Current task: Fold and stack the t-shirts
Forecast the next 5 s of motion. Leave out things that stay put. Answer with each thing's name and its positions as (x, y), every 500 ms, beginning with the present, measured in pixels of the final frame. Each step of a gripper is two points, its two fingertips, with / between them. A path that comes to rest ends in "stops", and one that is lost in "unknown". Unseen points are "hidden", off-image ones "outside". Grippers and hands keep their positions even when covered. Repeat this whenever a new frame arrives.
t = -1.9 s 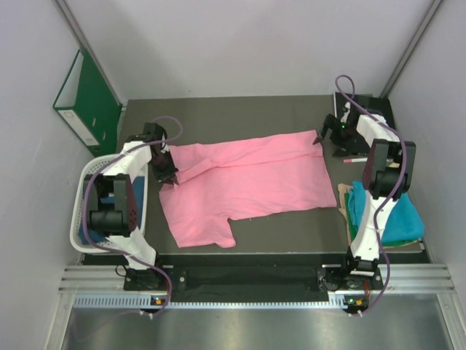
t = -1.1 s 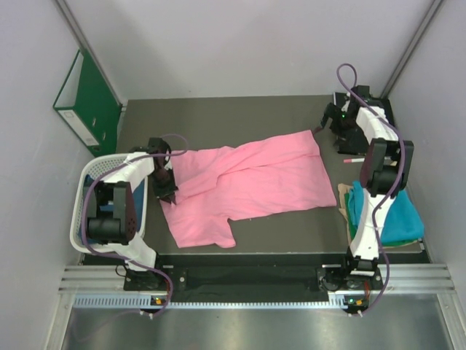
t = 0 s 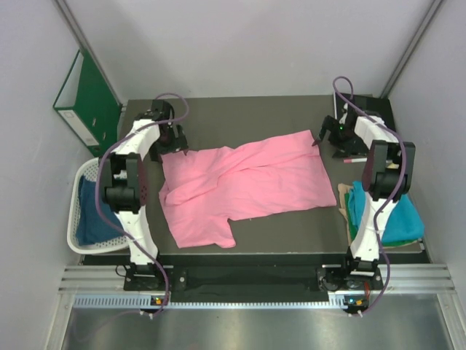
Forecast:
pink t-shirt: (243, 185) (243, 185) (243, 184) (243, 177) (243, 165) stops
robot's left gripper: (163, 161)/(184, 154) (160, 156)/(179, 150) (174, 150)/(174, 150) (175, 140)/(175, 140) (176, 126)/(176, 126) (167, 129)/(185, 118) (192, 144)/(204, 142) (184, 171)/(199, 171) (190, 164)/(190, 164) (185, 150)/(185, 150) (188, 160)/(191, 160)
robot's right gripper: (313, 146)/(332, 156) (312, 137)/(329, 146) (303, 129)/(312, 134) (301, 133)/(301, 133) (315, 124)/(315, 124) (310, 113)/(326, 124) (314, 125)/(331, 136) (311, 133)/(328, 144) (310, 133)/(327, 145) stops

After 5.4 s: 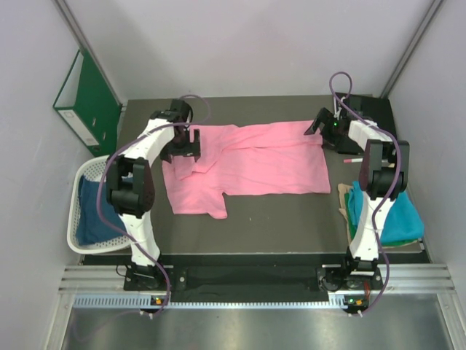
robot's left gripper: (172, 162)/(195, 161) (172, 174)/(195, 169) (181, 193)/(204, 188) (194, 198)/(217, 199) (190, 206)/(209, 208) (194, 217)/(194, 217) (196, 195)/(196, 195) (191, 184)/(202, 186) (164, 200)/(187, 190) (175, 218)/(194, 203) (186, 208)/(186, 208)
robot's right gripper: (305, 135)/(322, 146) (307, 138)/(324, 149) (315, 168)/(335, 179) (324, 188)/(324, 188) (323, 177)/(323, 177) (321, 174)/(321, 174) (320, 173)/(320, 173) (321, 167)/(321, 167) (321, 166)/(321, 166) (316, 169)/(316, 169) (315, 166)/(315, 166)

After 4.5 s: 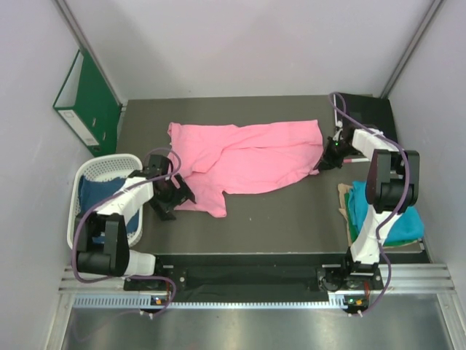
robot's left gripper: (176, 218)/(194, 203) (186, 205)/(186, 205) (186, 171)/(204, 158) (182, 172)/(194, 164) (184, 175)/(189, 170) (188, 167)/(192, 162) (194, 163)/(194, 163) (186, 151)/(186, 151) (182, 178)/(191, 170) (188, 163)/(193, 159) (188, 162)/(193, 156)
robot's right gripper: (315, 169)/(315, 169) (315, 166)/(315, 166) (315, 169)/(315, 169) (314, 176)/(314, 176) (314, 177)/(314, 177) stops

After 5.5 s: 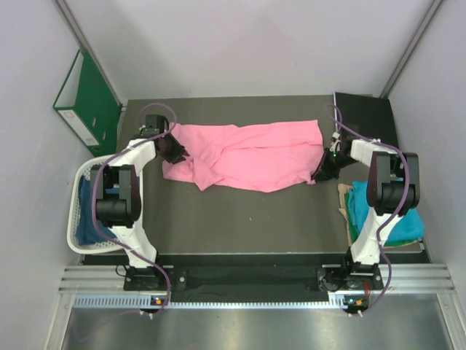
robot's left gripper: (185, 158)/(188, 155) (187, 162)/(190, 159) (194, 166)/(195, 165) (189, 165)/(189, 165) (180, 175)/(180, 175) (171, 195)/(171, 195) (178, 171)/(178, 171) (182, 141)/(182, 141) (180, 131)/(180, 131) (176, 121)/(176, 121) (176, 131)/(187, 113)
robot's right gripper: (312, 180)/(312, 180) (312, 180)/(312, 180) (311, 180)/(312, 180) (312, 180)/(313, 180) (316, 176)/(317, 176) (319, 190)/(320, 190) (320, 184)/(320, 184) (319, 165)/(319, 165) (322, 158)/(322, 159) (313, 146)/(325, 159) (317, 136)/(332, 150)

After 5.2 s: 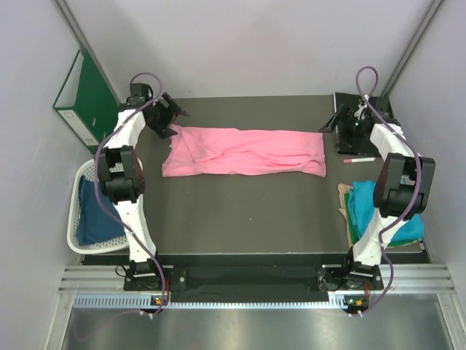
robot's left gripper: (177, 133)/(189, 115) (184, 163)/(193, 151) (195, 162)/(199, 157) (199, 144)/(199, 144) (198, 133)/(207, 115) (195, 138)/(204, 121) (193, 145)/(204, 129) (181, 143)/(197, 129) (169, 169)/(188, 156) (173, 177)/(183, 171) (181, 174)/(181, 174)
robot's right gripper: (321, 132)/(336, 145) (319, 131)/(334, 145) (319, 131)/(334, 146) (317, 132)/(332, 147) (314, 148)/(329, 162) (310, 155)/(321, 164) (308, 139)/(318, 148) (309, 128)/(326, 140) (316, 136)/(335, 145) (312, 137)/(326, 144) (311, 145)/(312, 145)

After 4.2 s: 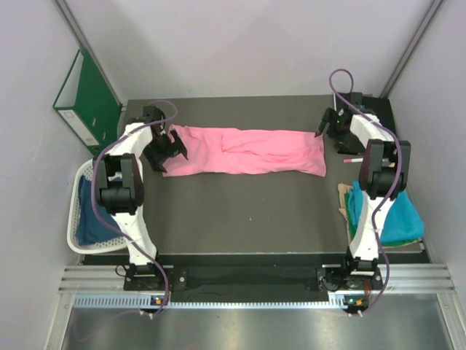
pink t-shirt: (244, 152) (244, 152) (247, 154) (254, 160) (255, 163) (254, 163) (252, 164) (249, 165) (243, 174) (235, 186) (234, 187)
robot's left gripper: (167, 171)/(187, 159) (178, 178)/(181, 175) (182, 170)/(182, 170) (190, 142)/(190, 142) (188, 142)/(203, 128) (223, 176)/(240, 164) (262, 219)/(279, 212) (285, 230)/(285, 230) (249, 246)/(249, 246) (203, 261)/(228, 253) (197, 183)/(220, 171)
robot's right gripper: (316, 137)/(334, 146) (311, 138)/(319, 142) (312, 154)/(313, 154) (313, 188)/(314, 189) (305, 177)/(328, 187) (305, 170)/(328, 177) (310, 162)/(331, 172) (314, 158)/(335, 169) (311, 167)/(331, 178) (292, 167)/(312, 175) (262, 147)/(279, 153)

